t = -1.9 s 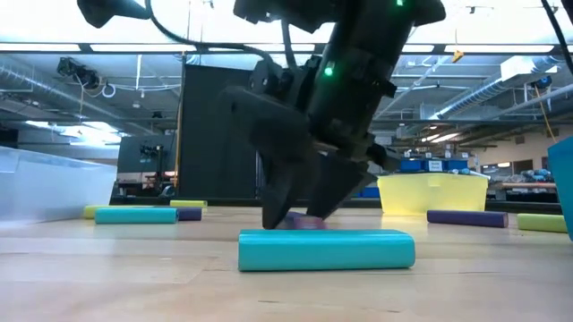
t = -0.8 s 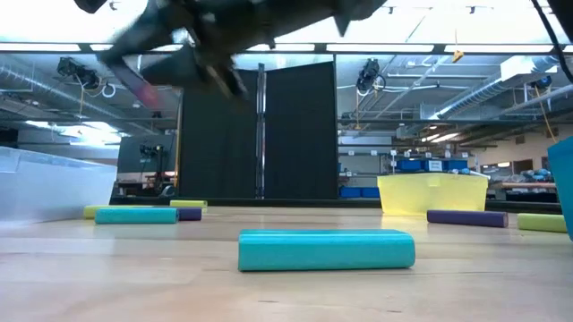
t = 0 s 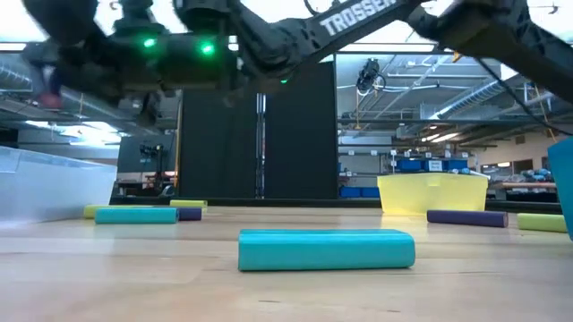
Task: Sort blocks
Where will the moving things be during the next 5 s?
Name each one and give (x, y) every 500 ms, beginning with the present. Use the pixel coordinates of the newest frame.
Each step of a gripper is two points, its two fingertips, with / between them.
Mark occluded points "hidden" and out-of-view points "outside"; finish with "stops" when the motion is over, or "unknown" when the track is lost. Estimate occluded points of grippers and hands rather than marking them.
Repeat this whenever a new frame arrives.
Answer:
yellow block: hidden hidden hidden hidden hidden hidden hidden hidden (325, 139) (359, 124) (401, 132)
robot's left gripper: outside outside outside outside (45, 76)/outside outside outside outside (269, 141)/(265, 149) (383, 107)/(390, 106) (405, 125)/(412, 120)
robot's right gripper: (25, 51)/(43, 66) outside/(44, 109) (51, 42)/(93, 66) (252, 23)/(268, 43) outside/(375, 17) outside/(381, 17) outside/(382, 13) outside/(385, 10) outside outside outside

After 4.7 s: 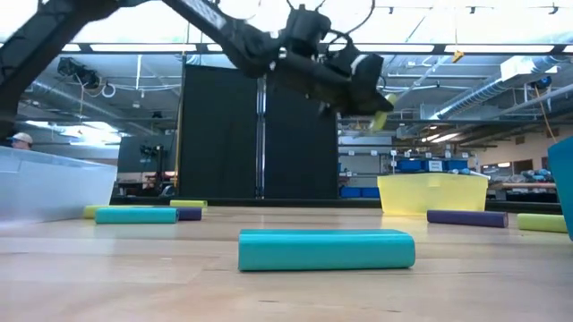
yellow block: (382, 114) (413, 145) hidden hidden hidden hidden hidden hidden hidden hidden hidden
robot's left gripper: (387, 110)/(393, 107) (415, 142)/(424, 136) (396, 121)/(411, 107) (321, 61)/(328, 51) (252, 31)/(256, 18) (245, 36)/(249, 23) (243, 40)/(247, 27) (243, 41)/(246, 27) (234, 34)/(237, 20) (227, 45)/(229, 32) (227, 44)/(228, 30)
robot's right gripper: outside outside outside outside outside (337, 64)/(326, 91) (312, 190)/(295, 188) (323, 319)/(299, 279) (297, 99)/(290, 102) outside outside

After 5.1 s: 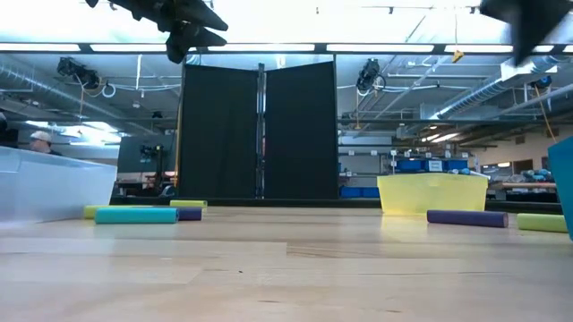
yellow block: (188, 204) (188, 204) (188, 204) (188, 204) (188, 204) (200, 198) (267, 171) (334, 144) (388, 123) hidden hidden
robot's left gripper: (227, 43)/(228, 29) (228, 41)/(229, 26) (202, 133)/(208, 131) (200, 175)/(199, 179) (192, 198)/(189, 202) (186, 213)/(184, 214) (199, 206)/(197, 207) (332, 143)/(335, 140) (392, 134)/(397, 129) (404, 148)/(414, 135) (348, 81)/(352, 73)
robot's right gripper: outside/(518, 72) (422, 143)/(428, 144) (363, 92)/(373, 105) (368, 80)/(374, 94) (373, 75)/(376, 89) (372, 73)/(375, 86) outside/(388, 4) outside outside outside outside

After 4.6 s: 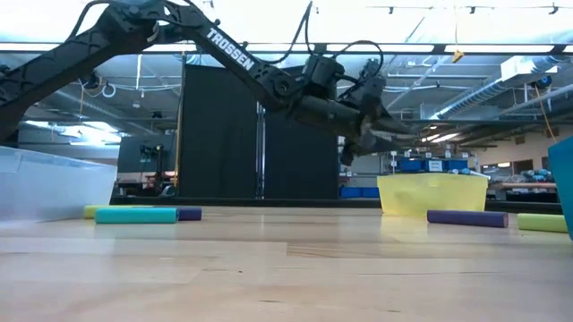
robot's left gripper: (402, 146)/(412, 130) (324, 63)/(327, 56) (219, 8)/(219, 2) (193, 20)/(193, 13) (186, 30)/(185, 24) (147, 19)/(144, 13) (23, 18)/(11, 10) outside outside outside outside
robot's right gripper: outside outside outside outside outside outside outside outside (250, 103)/(267, 110) (429, 185)/(437, 180) (464, 231)/(470, 224)

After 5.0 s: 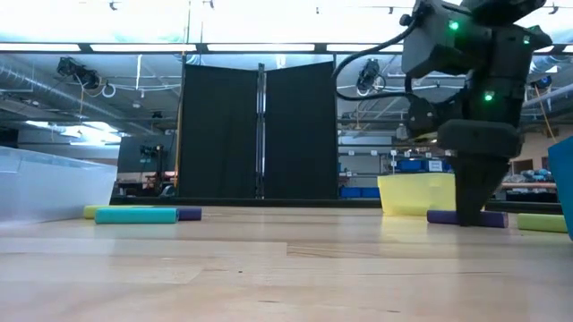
purple block: (467, 218) (462, 218) (289, 116) (93, 47) (22, 92) hidden hidden hidden hidden hidden hidden
teal block: hidden hidden hidden hidden hidden hidden hidden (278, 73) (557, 25) hidden hidden
robot's left gripper: outside outside outside outside outside outside outside (270, 95)/(266, 89) outside outside outside
robot's right gripper: (464, 231)/(470, 224) (456, 233)/(459, 231) (279, 117)/(286, 125) (81, 39)/(97, 53) (4, 95)/(25, 106) outside/(52, 65) outside outside outside outside outside

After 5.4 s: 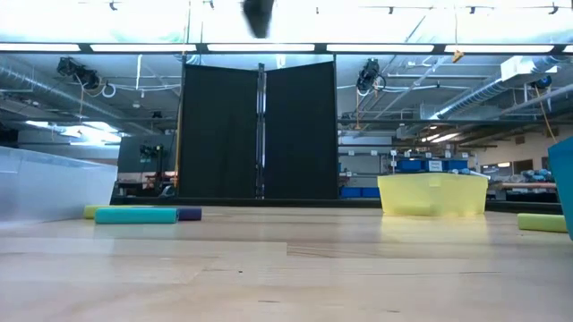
purple block: (177, 214) (177, 214) (177, 214) (177, 214) (177, 214) (177, 214) (177, 214) (176, 213) (101, 163) (27, 113) hidden
teal block: (136, 216) (136, 216) (136, 216) (136, 216) (136, 216) (139, 215) (148, 211) (141, 216) stops
robot's left gripper: outside outside outside (174, 0)/outside (173, 7)/outside (172, 10)/outside (172, 11)/outside (172, 11)/outside outside outside outside
robot's right gripper: outside outside (216, 93)/(223, 103) (154, 155)/(169, 161) (107, 155)/(130, 161) (150, 198)/(163, 198) (177, 220)/(184, 217) (178, 221)/(182, 218) (116, 139)/(125, 139) (23, 119)/(41, 123) (25, 95)/(75, 109)

